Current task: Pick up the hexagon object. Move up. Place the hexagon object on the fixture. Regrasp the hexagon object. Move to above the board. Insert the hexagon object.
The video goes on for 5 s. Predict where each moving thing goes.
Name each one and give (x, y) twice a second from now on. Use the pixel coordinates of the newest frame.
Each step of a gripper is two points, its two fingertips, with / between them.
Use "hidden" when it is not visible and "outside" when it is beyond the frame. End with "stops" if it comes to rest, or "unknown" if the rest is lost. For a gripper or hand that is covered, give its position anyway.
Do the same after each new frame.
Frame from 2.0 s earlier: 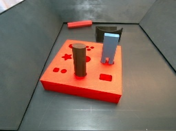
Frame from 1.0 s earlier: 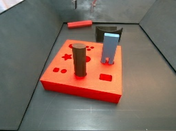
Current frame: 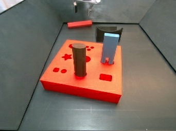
red hexagonal peg: (80, 24) (80, 24) (80, 24) (80, 24) (80, 24) (80, 25) (80, 24) (80, 24) (80, 18) (80, 11) (80, 7)
gripper: (89, 16)/(77, 13) (89, 18)/(78, 15) (93, 22)/(83, 19) (87, 28)/(79, 24) (85, 29)/(76, 25) (82, 28)/(78, 26) (82, 29)/(78, 27) (82, 27)/(78, 25) (83, 21)/(79, 19) (83, 15)/(79, 13) (83, 7)/(78, 7)

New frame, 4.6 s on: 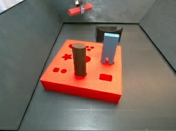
red hexagonal peg: (80, 10) (80, 6) (80, 2) (87, 1) (98, 3) (106, 4) (112, 0) (112, 0) (111, 2) (110, 15) (110, 27)
gripper: (83, 13)/(79, 12) (83, 6)/(78, 5) outside (92, 2)/(85, 1) (104, 7)/(95, 7) (112, 7)/(103, 7) (116, 4)/(107, 4) (116, 3)/(108, 4) (116, 5)/(107, 6) (114, 20)/(106, 20) (114, 30)/(107, 30)

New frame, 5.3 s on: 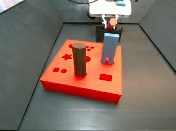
gripper: (114, 30)/(107, 30) (120, 24)/(103, 24) (123, 10)/(105, 11) outside outside outside outside outside outside outside (123, 10)/(104, 11)

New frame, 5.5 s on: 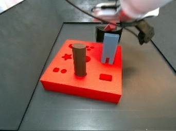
red hexagonal peg: (109, 28) (111, 22) (113, 12) (114, 0) hidden hidden hidden (87, 0) (84, 0) (82, 0) (83, 2)
gripper: (121, 24)/(103, 25) (116, 26)/(108, 27) (118, 12)/(110, 13) outside outside outside outside outside outside outside outside

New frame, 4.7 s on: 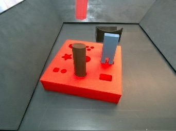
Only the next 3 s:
red hexagonal peg: (82, 0) (83, 3) (76, 12) (68, 19) (70, 21) (71, 25) (70, 30)
gripper: outside outside (83, 2)/outside (72, 10)/(64, 7) (74, 13)/(67, 11) (75, 18)/(68, 16) (75, 21)/(68, 19)

